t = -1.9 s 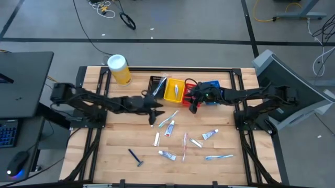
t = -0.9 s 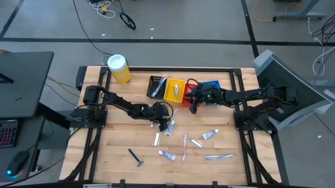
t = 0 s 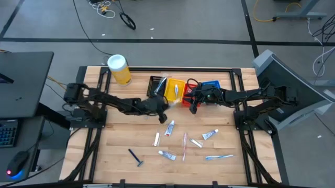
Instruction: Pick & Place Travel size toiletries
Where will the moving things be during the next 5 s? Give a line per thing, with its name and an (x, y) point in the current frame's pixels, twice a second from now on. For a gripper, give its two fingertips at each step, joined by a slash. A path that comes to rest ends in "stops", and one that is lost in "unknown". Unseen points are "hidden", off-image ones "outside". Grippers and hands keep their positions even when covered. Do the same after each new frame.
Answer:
wrapped green toothbrush: (167, 107) (162, 83) (163, 81) (160, 83) stops
small toothpaste tube: (170, 128) (170, 128) (170, 128) (170, 128) (170, 128) (170, 128) (170, 128) (171, 126) (170, 126) (171, 123) (173, 118)
robot's left gripper: (169, 104)/(169, 105) (160, 83)/(162, 84) (161, 82)/(162, 84) (161, 80)/(164, 83) (162, 84)/(165, 88) (163, 86)/(166, 89) (163, 86)/(166, 90) (163, 87)/(165, 90) (163, 87)/(165, 90) (165, 104)/(165, 108) (166, 108)/(166, 113)
robot's right gripper: (183, 99)/(184, 96) (183, 98)/(184, 95) (183, 98)/(184, 95) (182, 102)/(183, 99) (180, 112)/(181, 108) (173, 127)/(172, 122) (171, 128)/(169, 123) (176, 128)/(174, 123) (176, 128)/(175, 125) (176, 123)/(175, 120) (181, 112)/(181, 109)

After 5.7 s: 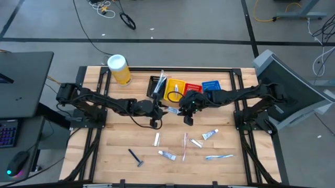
small toothpaste tube: (175, 111) (173, 110) (173, 107) (169, 99) (174, 91) stops
robot's left gripper: (169, 106)/(168, 112) (169, 108)/(169, 108) (169, 108)/(169, 108) (166, 99)/(167, 99) (169, 91)/(170, 91) (172, 92)/(172, 92) (171, 92)/(173, 94) (153, 101)/(155, 104) (144, 106)/(149, 108) (143, 108)/(148, 109) (146, 108)/(150, 109)
robot's right gripper: (178, 115)/(178, 112) (177, 114)/(177, 111) (177, 112)/(178, 107) (190, 114)/(192, 110) (186, 113)/(187, 108) stops

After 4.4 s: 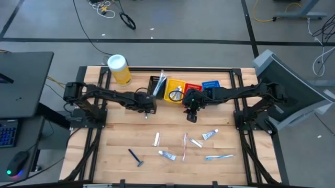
silver nail clipper: (146, 113) (146, 113) (146, 113) (146, 113) (146, 113) (146, 112) (151, 110) (175, 104) (177, 104) (179, 104) (181, 104)
robot's left gripper: (143, 108)/(148, 109) (146, 109)/(151, 109) (144, 108)/(148, 108) (144, 107)/(149, 108) (144, 108)/(149, 108) (145, 108)/(148, 109) (155, 106)/(157, 106) (180, 100)/(181, 102) (183, 100)/(183, 102) stops
robot's right gripper: (184, 112)/(185, 108) (184, 112)/(185, 108) (184, 112)/(185, 108) (184, 112)/(185, 108) (184, 112)/(185, 108) (183, 112)/(184, 108) (180, 113)/(180, 108) (177, 116)/(178, 111) (175, 110)/(175, 105) (177, 108)/(177, 104) (177, 108)/(177, 106)

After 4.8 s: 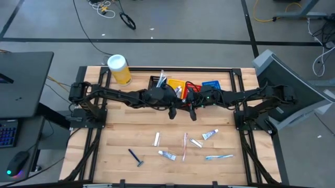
silver nail clipper: (181, 104) (181, 103) (189, 99) (190, 98) (190, 99) hidden (191, 99) stops
dark blue disposable razor: (136, 158) (136, 158) (136, 158) (136, 158) (136, 158) (136, 158) (136, 158) (136, 158) (136, 158) (136, 158) (144, 150)
robot's left gripper: (184, 100)/(184, 102) (184, 101)/(185, 103) (179, 96)/(181, 100) (179, 96)/(181, 100) (179, 96)/(182, 100) (174, 99)/(176, 103) (159, 119)/(159, 124) (143, 144)/(141, 148) (136, 155)/(133, 160) (135, 152)/(133, 156) (146, 147)/(145, 148)
robot's right gripper: (177, 108)/(177, 105) (177, 108)/(177, 106) (185, 103)/(186, 101) (193, 96)/(194, 95) (193, 96)/(195, 94) (186, 109)/(187, 105) (187, 125)/(187, 121) (179, 121)/(179, 117) (179, 126)/(178, 121) (180, 134)/(179, 129) (175, 128)/(175, 124)

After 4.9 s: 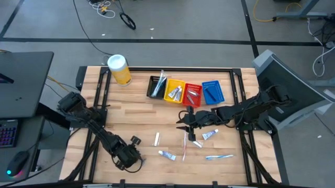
dark blue disposable razor: (138, 157) (160, 132) (176, 108) (181, 102) (182, 101) (182, 102) (182, 102) (189, 99) (198, 95) (206, 91) (208, 88)
robot's left gripper: (138, 153)/(138, 154) (160, 130)/(160, 131) (181, 106)/(181, 107) (184, 101)/(184, 102) (184, 100)/(184, 102) (184, 100)/(184, 102) (184, 100)/(184, 102) (184, 98)/(184, 100) (179, 93)/(179, 95) (176, 95)/(176, 97) (176, 95)/(176, 97)
robot's right gripper: (177, 128)/(176, 123) (182, 122)/(182, 117) (190, 106)/(191, 101) (185, 102)/(186, 97) (186, 104)/(187, 99) (184, 105)/(184, 100) (184, 104)/(184, 102) (185, 102)/(186, 100) (207, 87)/(208, 86) (212, 89)/(213, 88) (212, 85)/(215, 83)

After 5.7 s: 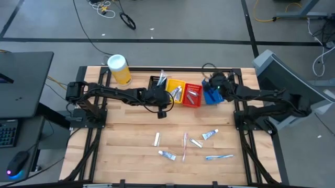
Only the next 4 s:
robot's right gripper: (210, 75)/(214, 73) (206, 83)/(209, 81) (207, 87)/(210, 86) (207, 88)/(210, 87) (208, 86)/(209, 85) (210, 87)/(211, 87) (211, 94)/(213, 93) (211, 93)/(212, 92) (201, 92)/(202, 91)

